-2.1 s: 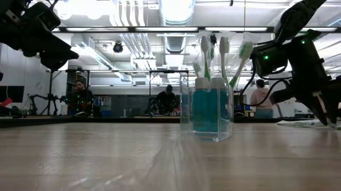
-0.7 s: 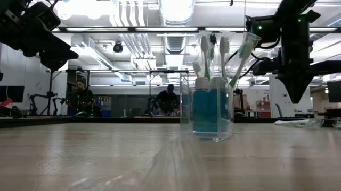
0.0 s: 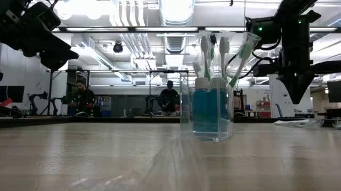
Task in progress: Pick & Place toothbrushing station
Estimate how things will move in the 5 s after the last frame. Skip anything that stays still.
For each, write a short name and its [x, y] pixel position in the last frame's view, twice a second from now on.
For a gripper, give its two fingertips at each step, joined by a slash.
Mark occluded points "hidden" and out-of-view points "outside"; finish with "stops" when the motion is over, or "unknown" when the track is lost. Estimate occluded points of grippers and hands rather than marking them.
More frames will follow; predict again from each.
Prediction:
wrapped green and white toothbrush: [298, 123] [298, 123] [303, 123] [302, 117] [285, 103] [268, 90] [259, 73] [252, 55] [245, 37] [242, 53] [232, 70]
robot's right gripper: [295, 103]/[295, 103] [298, 108]/[307, 108] [301, 123]/[313, 124] [307, 126]/[315, 126] [297, 119]/[297, 119] [277, 89]/[277, 89] [296, 10]/[296, 10] outside outside [259, 10]/[260, 11] [246, 30]/[246, 30]

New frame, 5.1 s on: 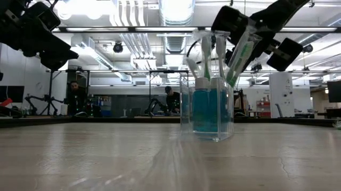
wrapped green and white toothbrush: [230, 73] [226, 79] [222, 84] [222, 85] stops
robot's right gripper: [243, 35]/[243, 36] [235, 48]/[235, 48] [233, 46]/[233, 46] [228, 43]/[237, 49] [229, 52]/[237, 59] [262, 72]/[269, 75] [281, 78]/[286, 79] [339, 69]/outside outside outside outside

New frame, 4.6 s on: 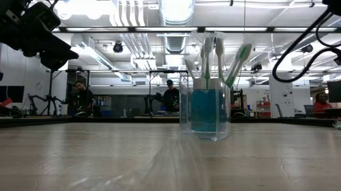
wrapped green and white toothbrush: [338, 125] [338, 125] [338, 125] [338, 125] [338, 125] [339, 123] [338, 123] [338, 107] [317, 59] [283, 32] [253, 30]
robot's right gripper: outside outside outside outside outside outside outside outside outside [292, 3]/[292, 3] outside

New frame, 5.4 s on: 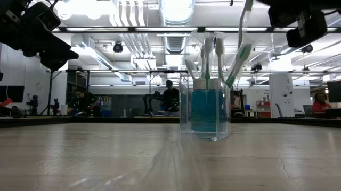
wrapped green and white toothbrush: [242, 37] [241, 39] [235, 41] [225, 43] [216, 45] [214, 40] [216, 45] [216, 62] [216, 80] [216, 85] [216, 86]
robot's right gripper: outside [249, 1]/[249, 1] outside outside [218, 3]/[218, 3] outside outside [216, 29]/[217, 29] [218, 45]/[218, 45] [219, 47]/[219, 47] [218, 43]/[220, 49]

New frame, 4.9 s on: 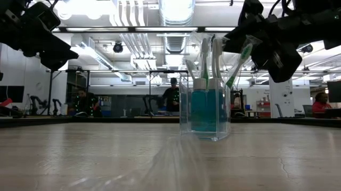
robot's right gripper: [218, 44]/[220, 49] [219, 30]/[220, 36] [225, 7]/[225, 14] outside/[232, 7] [241, 3]/[239, 9] [241, 26]/[241, 33] [247, 8]/[245, 15] [294, 17]/[282, 29] outside outside outside

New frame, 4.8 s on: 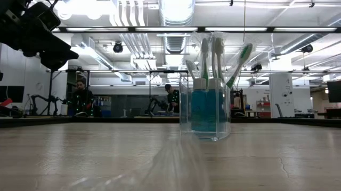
wrapped white toothbrush: hidden hidden hidden hidden hidden hidden hidden [329, 150] [322, 140] [316, 134] [314, 133]

